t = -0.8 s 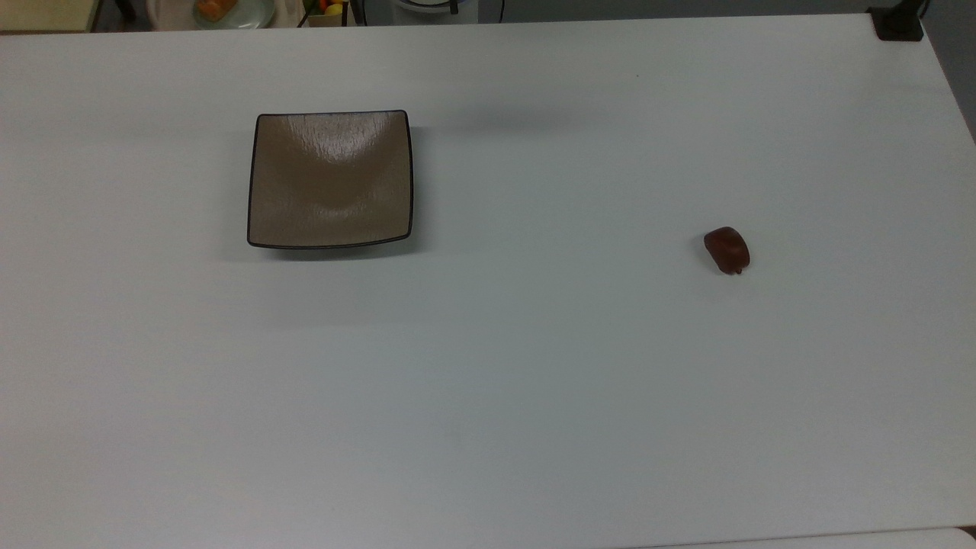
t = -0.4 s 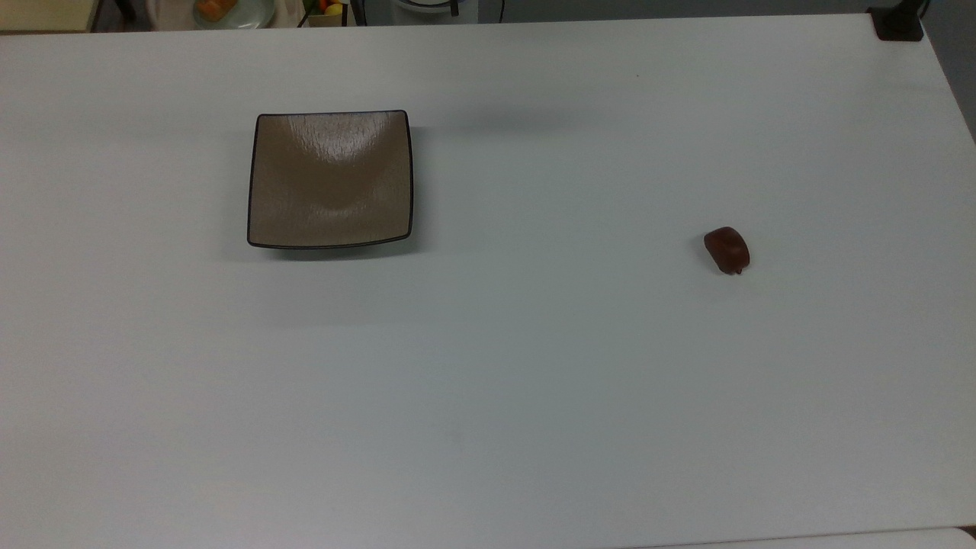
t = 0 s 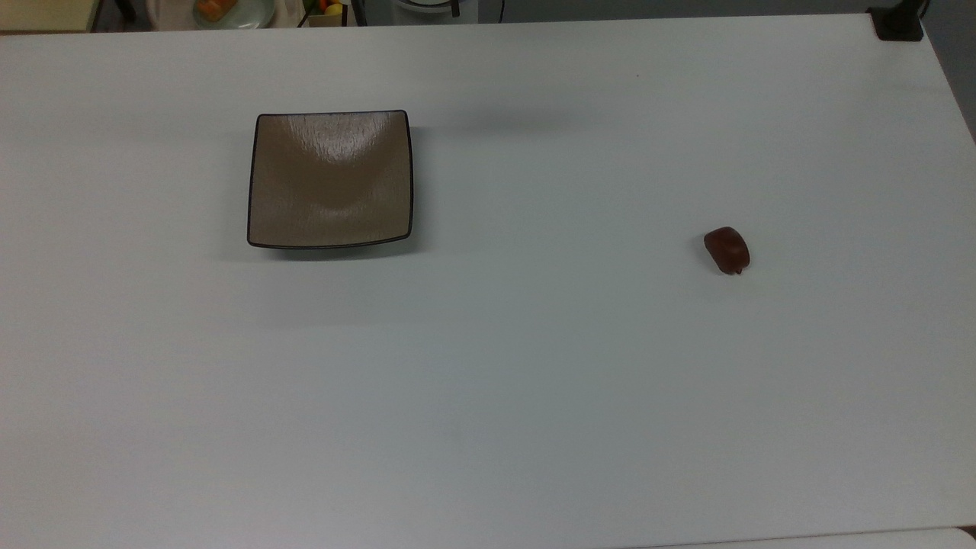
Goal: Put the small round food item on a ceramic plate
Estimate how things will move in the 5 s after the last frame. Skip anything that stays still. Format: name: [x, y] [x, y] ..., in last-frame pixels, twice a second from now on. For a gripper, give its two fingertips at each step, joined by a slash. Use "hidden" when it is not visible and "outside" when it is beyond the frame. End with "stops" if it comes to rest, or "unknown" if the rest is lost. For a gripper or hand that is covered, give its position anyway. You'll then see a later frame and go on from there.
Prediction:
gripper: [366, 21]/[451, 13] [452, 37]/[532, 17] [528, 80]/[598, 52] [617, 119]/[690, 96] [663, 189]/[731, 170] [683, 222]/[747, 205] [694, 247]/[755, 229] [696, 260]/[753, 243] [710, 262]/[737, 253] [720, 259]/[727, 257] [723, 248]/[730, 246]

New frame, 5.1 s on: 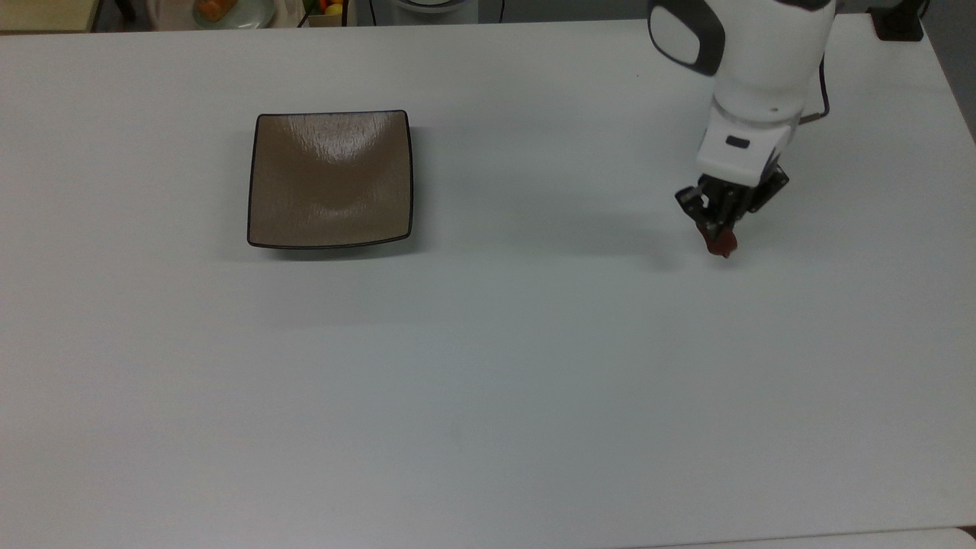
small reddish-brown food item: [718, 233] [634, 154] [522, 95] [418, 86] [361, 119] [348, 162] [347, 190] stops
gripper: [716, 239]/[723, 237] [636, 156]/[644, 155] [517, 80]/[525, 78] [410, 85]/[418, 84] [353, 115]/[360, 114] [338, 164]/[345, 163] [343, 194]/[349, 193] [334, 198]/[346, 196] [307, 196]/[368, 189] [297, 185]/[365, 177] [303, 38]/[388, 37]

